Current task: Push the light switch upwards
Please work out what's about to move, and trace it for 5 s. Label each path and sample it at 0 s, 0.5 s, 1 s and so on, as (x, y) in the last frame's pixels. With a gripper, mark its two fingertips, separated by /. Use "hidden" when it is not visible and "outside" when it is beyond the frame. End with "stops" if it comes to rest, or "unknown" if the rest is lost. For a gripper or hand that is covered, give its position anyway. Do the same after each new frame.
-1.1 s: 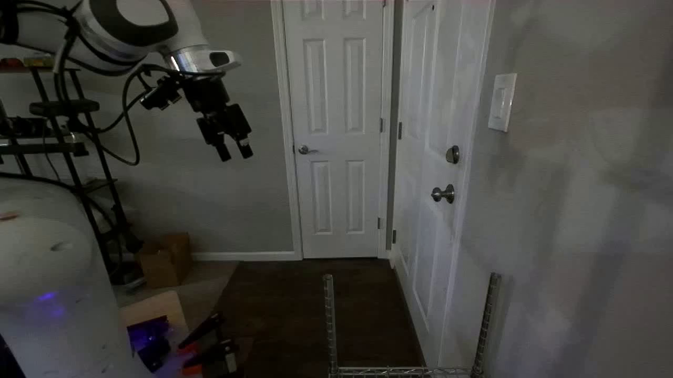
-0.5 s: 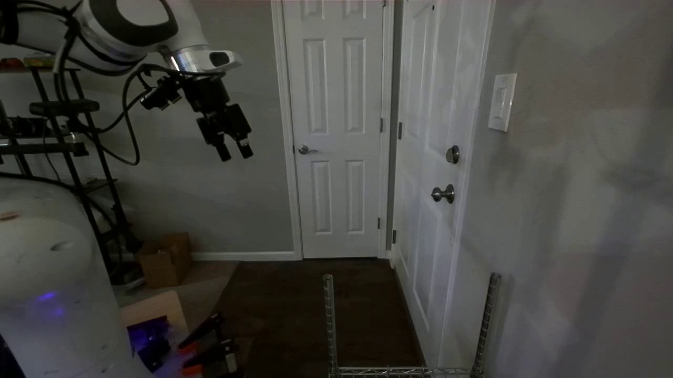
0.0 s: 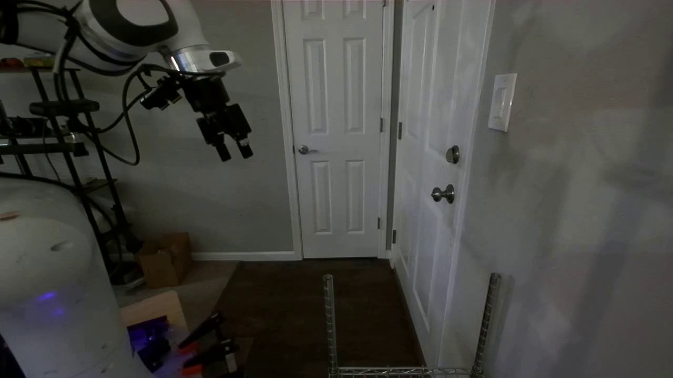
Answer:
gripper: (249, 157)/(229, 161) (251, 158)/(231, 161) (292, 160)/(272, 163) (344, 152)/(333, 157) (382, 138)/(382, 138) (415, 126)/(414, 127) (439, 111)/(438, 111) (461, 99)/(460, 100) (483, 92)/(482, 93) (493, 93)/(492, 94) (499, 94)/(498, 94)

